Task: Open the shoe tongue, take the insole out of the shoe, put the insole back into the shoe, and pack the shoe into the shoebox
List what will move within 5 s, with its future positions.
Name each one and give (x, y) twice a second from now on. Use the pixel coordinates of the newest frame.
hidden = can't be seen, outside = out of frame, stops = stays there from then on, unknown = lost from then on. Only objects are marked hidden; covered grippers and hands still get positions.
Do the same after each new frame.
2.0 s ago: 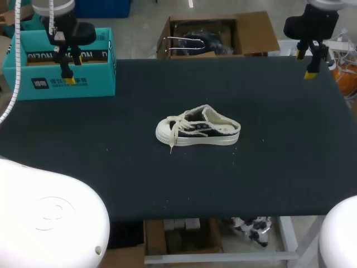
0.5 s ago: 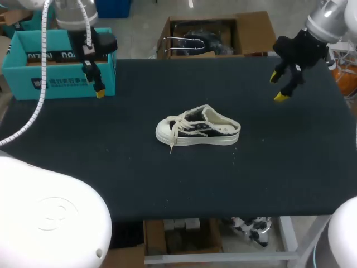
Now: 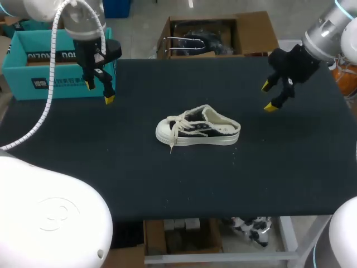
robot's left gripper: (100, 91) (121, 92) (143, 98) (155, 101) (160, 101) (161, 102) (161, 104) (165, 104) (186, 105) (198, 109) (199, 112)
robot's right gripper: (268, 97) (260, 110) (252, 121) (240, 128) (236, 130) (234, 132) (228, 133) stops

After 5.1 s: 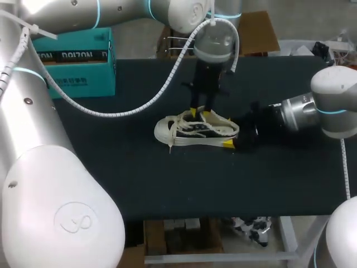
robot's left gripper: (199, 112) (195, 104) (168, 110) (163, 113) (167, 95) (177, 90) (180, 95) (189, 105) (198, 116) (198, 128) (199, 134)

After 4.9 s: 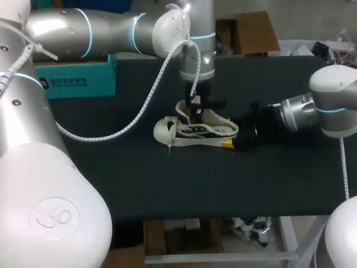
blue and white insole: (197, 132) (197, 132) (197, 132) (198, 131) (198, 130) (201, 128) (206, 125) (210, 123) stops
robot's left gripper: (199, 133) (198, 135) (200, 133) (201, 132) (202, 127) (203, 125) (208, 116) (212, 116) (221, 119) (226, 124) (232, 119)

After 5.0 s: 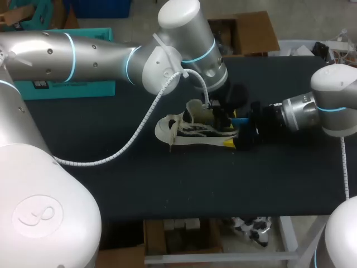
blue and white insole: (212, 125) (213, 123) (223, 115) (233, 102) (239, 86) (216, 74) (174, 71) (145, 77) (129, 80) (126, 78) (127, 76)
robot's left gripper: (232, 119) (230, 117) (236, 108) (243, 93) (243, 72) (216, 61) (166, 52) (139, 63) (117, 64) (115, 62) (115, 61)
robot's right gripper: (227, 133) (227, 133) (228, 133) (244, 126) (252, 107) (242, 98) (231, 93) (221, 91) (210, 98) (206, 106) (205, 107)

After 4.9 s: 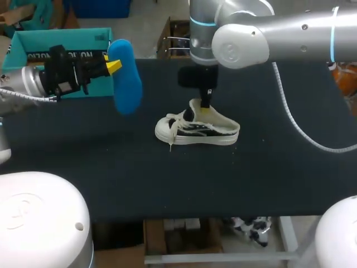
black and white canvas shoe: (197, 126) (197, 124) (198, 126) (199, 133) (204, 134) (206, 135) stops
blue and white insole: (126, 77) (136, 69) (154, 56) (162, 53) (160, 56) (162, 58) (163, 59) (165, 60) (170, 61) (179, 74) (181, 95)
robot's left gripper: (114, 61) (125, 53) (145, 39) (151, 37) (149, 40) (154, 44) (154, 44) (154, 44) (157, 47) (169, 57) (168, 75)
robot's right gripper: (206, 107) (207, 106) (207, 111) (208, 120) (216, 125) (221, 124) (222, 124) (222, 124) (231, 123) (240, 128) (245, 132)

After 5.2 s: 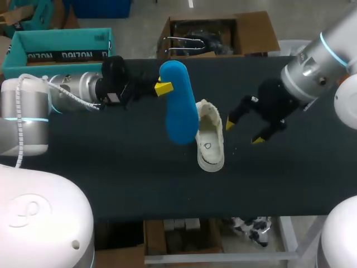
blue and white insole: (180, 103) (183, 108) (183, 108) (183, 108) (183, 108) (192, 113) (202, 115) (212, 114) (213, 115) (214, 118) (217, 123)
robot's left gripper: (167, 83) (172, 88) (171, 88) (171, 88) (171, 88) (176, 93) (192, 100) (202, 102) (201, 103) (202, 104) (181, 102)
robot's right gripper: (244, 133) (251, 135) (246, 135) (242, 136) (231, 132) (228, 130) (221, 130) (220, 132) (224, 134) (224, 134) (227, 142)

